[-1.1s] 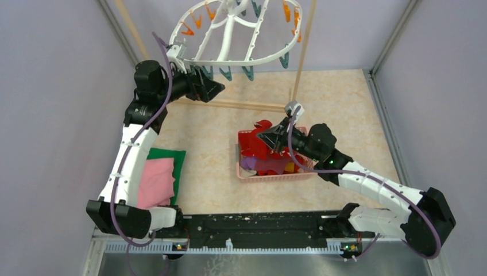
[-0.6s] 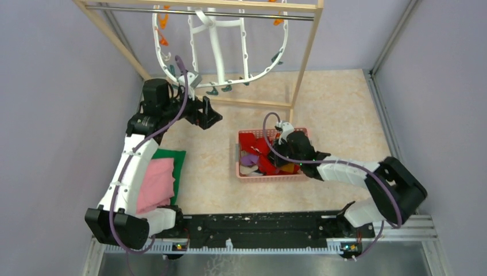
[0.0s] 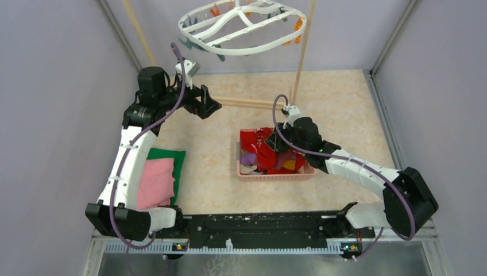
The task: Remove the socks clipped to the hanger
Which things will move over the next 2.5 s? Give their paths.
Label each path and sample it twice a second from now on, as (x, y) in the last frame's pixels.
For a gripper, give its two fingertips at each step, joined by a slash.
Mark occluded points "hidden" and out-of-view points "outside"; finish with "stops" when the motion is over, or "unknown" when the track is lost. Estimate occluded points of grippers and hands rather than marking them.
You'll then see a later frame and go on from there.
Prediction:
robot's left gripper: (205, 93)/(220, 104) (194, 82)/(213, 94) (187, 109)/(206, 117) (193, 126)/(210, 133) (185, 125)/(202, 132) (188, 132)/(204, 136)
robot's right gripper: (265, 140)/(268, 139) (268, 137)/(274, 135) (257, 136)/(258, 136) (260, 140)/(263, 140) (295, 114)/(314, 116) (334, 134)/(356, 143)

